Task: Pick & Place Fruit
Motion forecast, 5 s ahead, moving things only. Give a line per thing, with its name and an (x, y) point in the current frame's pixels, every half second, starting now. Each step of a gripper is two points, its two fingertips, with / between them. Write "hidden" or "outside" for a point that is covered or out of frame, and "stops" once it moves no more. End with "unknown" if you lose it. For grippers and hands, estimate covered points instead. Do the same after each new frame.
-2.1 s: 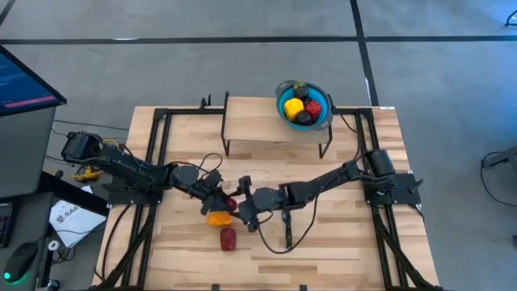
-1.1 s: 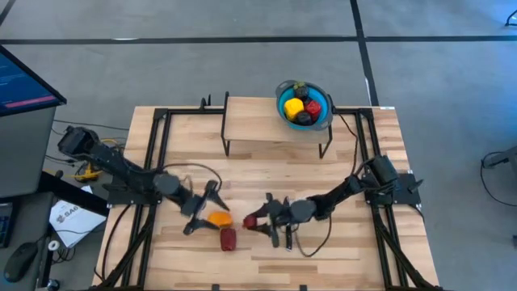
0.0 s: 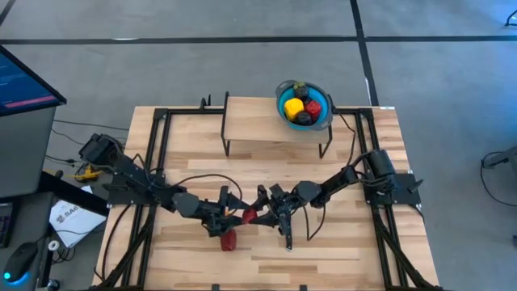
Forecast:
small red pomegranate: (250, 215) (248, 216) (247, 218) (246, 217) (246, 214) (246, 211) (247, 210) (248, 209) (251, 212) (258, 217) (265, 223)
robot's left gripper: (252, 208)/(249, 221) (251, 211)/(250, 223) (251, 214)/(249, 225) (248, 211)/(246, 221) (248, 206)/(247, 216) (248, 206)/(247, 216) (248, 206)/(247, 216) (249, 205)/(248, 215) (249, 204)/(249, 215) (251, 197)/(250, 213) (251, 194)/(250, 211)
robot's right gripper: (249, 221)/(244, 213) (248, 222)/(243, 213) (247, 225)/(242, 215) (257, 230)/(256, 217) (252, 228)/(250, 214) (249, 218)/(249, 203) (250, 217)/(250, 199) (247, 217)/(248, 200) (247, 216)/(248, 206) (249, 220)/(250, 209) (259, 230)/(260, 220)

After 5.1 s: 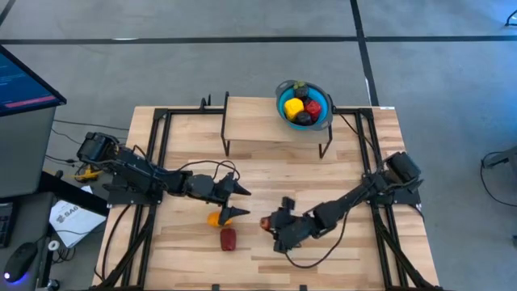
small red pomegranate: (267, 224) (287, 174) (291, 98) (291, 90) (289, 93) stops
orange bell pepper: (220, 219) (220, 219) (220, 219) (220, 219) (220, 219) (220, 219) (220, 219) (220, 219) (220, 219) (221, 218) (225, 210)
robot's left gripper: (251, 194)/(250, 211) (250, 201)/(248, 218) (250, 201)/(248, 218) (251, 201)/(249, 219) (251, 202)/(248, 219) (234, 204)/(231, 224) (209, 209)/(206, 228) (212, 209)/(211, 227) (213, 207)/(211, 225) (220, 212)/(218, 227) (224, 205)/(223, 217)
robot's right gripper: (264, 230)/(266, 220) (283, 179)/(289, 171) (283, 103)/(292, 99) (284, 94)/(294, 91) (281, 93)/(293, 88) (257, 167)/(264, 153) (246, 211)/(253, 197) (249, 220)/(255, 205) (245, 222)/(250, 207) (240, 218)/(244, 204) (239, 221)/(242, 203)

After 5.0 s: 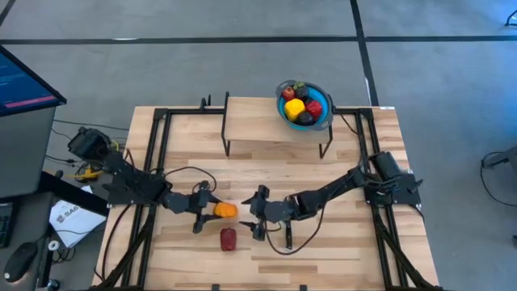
orange bell pepper: (225, 210) (228, 211) (240, 221) (276, 194) (290, 120) (294, 104) stops
robot's left gripper: (224, 205)/(223, 217) (225, 202)/(223, 215) (226, 201)/(223, 218) stops
robot's right gripper: (239, 221)/(242, 203) (223, 218)/(226, 202) (238, 226)/(240, 216) (274, 204)/(281, 194) (287, 121)/(298, 116) (289, 108)/(301, 104) (286, 111)/(302, 104) (292, 107)/(308, 99) (292, 112)/(308, 103) (295, 108)/(314, 97) (280, 143)/(295, 127)

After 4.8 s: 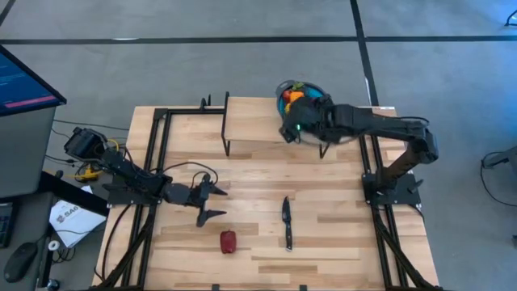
dark red bell pepper: (228, 242) (228, 242) (228, 242) (229, 242) (232, 244) (234, 245) (238, 243) (247, 235) (256, 226) (261, 221) (259, 221)
robot's left gripper: (228, 195)/(227, 212) (225, 207)/(221, 225) (213, 226)/(209, 243) (221, 238)/(223, 251) (231, 233)/(233, 245) (236, 236)/(237, 245) (241, 230)/(240, 240) (240, 218)/(238, 228) (238, 218)/(237, 225) (256, 219)/(251, 238) (260, 211)/(261, 231)
robot's right gripper: (288, 117)/(305, 105) (267, 199)/(276, 181) (232, 246)/(232, 227) (240, 240)/(245, 225) (241, 245)/(250, 231) (245, 248)/(255, 234) (258, 243)/(269, 229) (249, 245)/(256, 228) (245, 239)/(251, 221) (270, 241)/(277, 223) (276, 245)/(284, 228)

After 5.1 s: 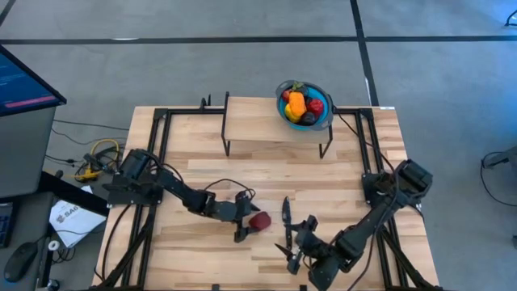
dark red bell pepper: (259, 221) (258, 227) (255, 233) (267, 232) (279, 229) (295, 200) (318, 99) (316, 95) (312, 97) stops
robot's left gripper: (260, 211)/(261, 230) (259, 221)/(258, 232) (259, 227)/(252, 242) (259, 226)/(253, 240) (262, 218)/(255, 236) (264, 210)/(257, 231) (262, 219)/(254, 239) stops
robot's right gripper: (275, 244)/(284, 227) (272, 247)/(281, 231) (258, 246)/(264, 228) (254, 246)/(259, 228) (262, 242)/(266, 230) (290, 210)/(297, 199) (314, 101)/(325, 97) (312, 96)/(322, 94) (306, 99)/(319, 96) (305, 96)/(319, 93) (314, 130)/(328, 121)

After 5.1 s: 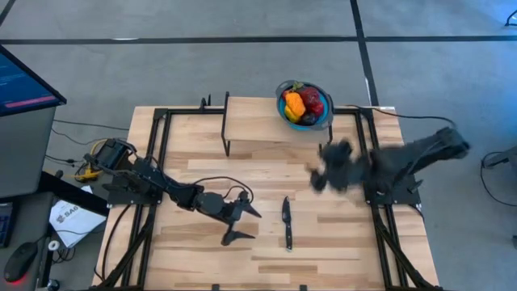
black knife: (288, 223) (288, 223) (285, 224) (269, 223) (244, 193) (229, 131) (239, 110) (242, 109) (242, 112) stops
robot's left gripper: (262, 218)/(256, 238) (262, 211)/(258, 231) (262, 211)/(258, 231) (236, 198)/(235, 217) (218, 196)/(218, 214) stops
robot's right gripper: (306, 160)/(318, 147) (287, 233)/(298, 221) (284, 239)/(293, 231) (281, 236)/(285, 233) (242, 212)/(246, 208) (233, 144)/(237, 142) (243, 120)/(248, 119) (242, 122)/(247, 121) (244, 120)/(249, 119) (243, 122)/(249, 121) (236, 116)/(241, 114)

